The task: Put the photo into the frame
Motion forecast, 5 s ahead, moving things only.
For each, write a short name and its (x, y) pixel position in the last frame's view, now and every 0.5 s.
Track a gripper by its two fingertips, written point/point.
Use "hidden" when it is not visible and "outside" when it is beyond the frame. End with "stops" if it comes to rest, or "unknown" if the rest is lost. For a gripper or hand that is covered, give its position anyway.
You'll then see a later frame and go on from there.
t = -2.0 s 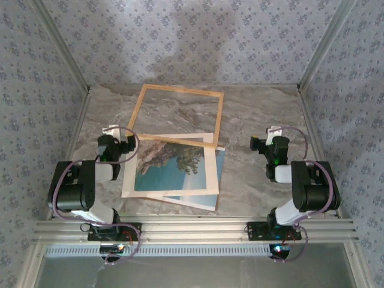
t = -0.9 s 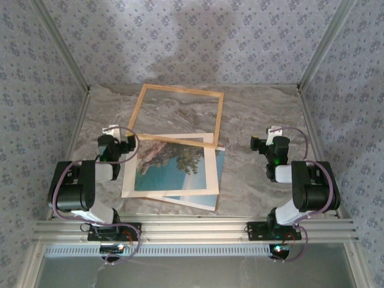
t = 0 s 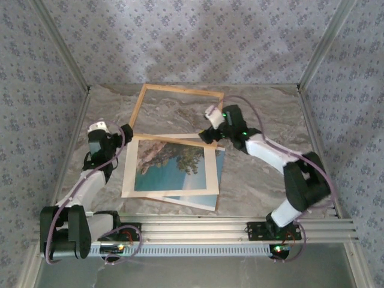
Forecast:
wooden picture frame: (178, 115) (178, 115) (178, 115) (179, 115) (208, 115) (235, 126) (262, 137) (267, 139) stops
cream mat board: (172, 165) (172, 165) (172, 165) (172, 165) (171, 165) (171, 165) (171, 165) (171, 165) (171, 165) (172, 163) (161, 160)
coastal landscape photo: (176, 170) (176, 170) (176, 170) (176, 170) (176, 170) (176, 170) (176, 170) (176, 170) (176, 170) (176, 169) (164, 167)
brown backing board: (175, 170) (175, 170) (175, 170) (175, 170) (175, 170) (175, 170) (175, 170) (175, 170) (175, 170) (174, 170) (163, 167)
clear plastic sheet: (174, 166) (174, 166) (174, 166) (174, 166) (174, 166) (174, 166) (174, 166) (174, 166) (174, 166) (174, 164) (163, 161)
robot's left gripper: (108, 134)/(126, 126) (114, 138)/(132, 130) (114, 139)/(132, 131) (114, 139)/(132, 131) (115, 138)/(133, 130) (124, 142)/(142, 134) (127, 142)/(144, 135) (135, 168)/(154, 161) (144, 172)/(161, 165) (148, 153)/(165, 147) (133, 145)/(152, 138)
robot's right gripper: (202, 131)/(216, 119) (188, 146)/(195, 136) (189, 147)/(193, 141) (191, 146)/(192, 144) (213, 144)/(215, 142) (243, 154)/(245, 153) (234, 161)/(241, 160) (200, 146)/(215, 140) (208, 156)/(224, 152) (211, 173)/(225, 171) (196, 177)/(207, 176)

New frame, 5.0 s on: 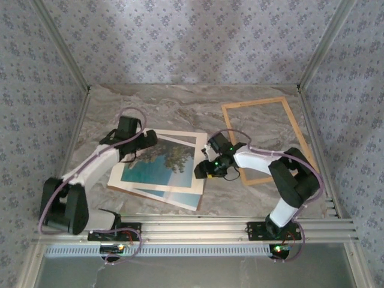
cream mat board: (161, 160) (136, 152) (138, 151) (147, 141) (151, 137) stops
coastal landscape photo: (164, 167) (141, 159) (142, 157) (148, 147) (152, 143) stops
brown backing board: (163, 167) (140, 160) (141, 158) (147, 148) (151, 144) stops
clear plastic sheet: (163, 161) (139, 154) (141, 152) (149, 142) (153, 138) (155, 138) (155, 138) (155, 138) (155, 138) (155, 138) (158, 136)
robot's left gripper: (134, 144)/(153, 138) (119, 181)/(139, 170) (116, 186)/(133, 172) (121, 171)/(137, 158) (127, 154)/(142, 142) (122, 134)/(137, 124) (130, 138)/(145, 129) (133, 143)/(148, 134) stops
robot's right gripper: (197, 177)/(208, 176) (178, 160)/(189, 159) (180, 133)/(193, 131) (177, 136)/(190, 134) (185, 149)/(197, 147) (177, 154)/(189, 152) (190, 125)/(201, 126) (183, 122)/(193, 123) (181, 121)/(190, 123) (179, 120)/(187, 123) (180, 117)/(188, 121)

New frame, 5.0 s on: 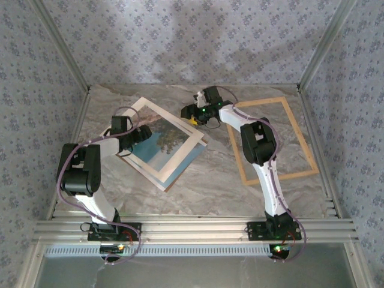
wooden picture frame: (267, 139) (267, 139) (267, 139) (267, 139) (267, 139) (267, 139) (264, 140) (251, 144) (236, 150) (226, 156) (227, 155)
cream mat board: (152, 137) (152, 137) (152, 137) (152, 137) (152, 137) (152, 137) (152, 137) (151, 137) (145, 137) (137, 136) (137, 136)
coastal landscape photo: (154, 142) (154, 142) (154, 142) (154, 142) (154, 142) (154, 142) (154, 142) (152, 142) (145, 141) (137, 141) (137, 141)
brown backing board: (153, 143) (153, 143) (153, 143) (153, 143) (153, 143) (153, 143) (153, 143) (151, 143) (144, 143) (136, 142) (136, 142)
clear plastic sheet: (158, 136) (171, 134) (184, 133) (206, 129) (260, 114) (293, 103) (285, 100) (271, 105) (252, 108) (235, 107) (233, 106)
robot's left gripper: (134, 141)/(149, 133) (134, 141)/(149, 133) (134, 143)/(149, 134) (145, 133)/(160, 127) (181, 142)/(197, 140) (212, 139)/(228, 141) (224, 141)/(238, 147) (217, 144)/(227, 149) (193, 152)/(202, 155) (181, 156)/(191, 157) (185, 157)/(191, 157)
robot's right gripper: (180, 117)/(188, 121) (183, 119)/(185, 120) (185, 121)/(185, 121) (235, 108)/(235, 108) (271, 96)/(271, 96) (295, 89)/(295, 89) (293, 90)/(293, 90) (285, 90)/(285, 90) (260, 98)/(261, 98) (241, 101)/(242, 101) (243, 99)/(243, 99)

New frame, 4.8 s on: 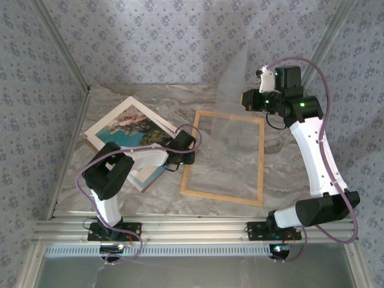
wooden picture frame: (226, 156) (227, 152) (228, 150) stops
clear plastic sheet: (232, 106) (236, 107) (226, 104) (218, 105) (220, 117) (221, 129) (223, 139) (226, 143) (227, 144) (226, 143) (223, 137)
robot's left gripper: (183, 157)/(190, 157) (189, 155)/(192, 155) (187, 155)/(196, 154) (139, 138)/(153, 132) (129, 146)/(143, 138) (133, 146)/(147, 139) (143, 150)/(158, 144) (154, 148)/(170, 144) stops
robot's right gripper: (242, 99)/(242, 99) (244, 99)/(244, 99) (242, 98)/(243, 98) (208, 93)/(209, 93) (223, 128)/(223, 128) (241, 137)/(241, 138) (244, 134)/(244, 134) (247, 137)/(247, 137) (249, 138)/(249, 138) (248, 135)/(249, 135) (242, 129)/(242, 129)

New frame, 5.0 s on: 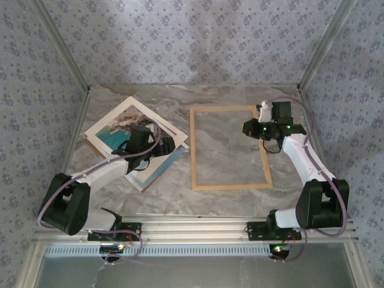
clear plastic sheet: (223, 137) (218, 135) (223, 139) (224, 140) (225, 142) (226, 143) (227, 144) stops
robot's left gripper: (156, 148)/(172, 144) (155, 147)/(172, 143) (156, 147)/(172, 143) (157, 147)/(174, 144) (157, 147)/(174, 144) (157, 147)/(174, 144) (157, 147)/(174, 144) (157, 148)/(174, 145) (167, 150)/(183, 149) (171, 148)/(186, 148) (171, 147)/(186, 148)
robot's right gripper: (242, 129)/(242, 129) (235, 127)/(235, 128) (243, 133)/(243, 133) (244, 134)/(244, 135) (246, 136)/(246, 136) (246, 137)/(247, 137) (249, 138)/(249, 138) (250, 138)/(250, 138) stops

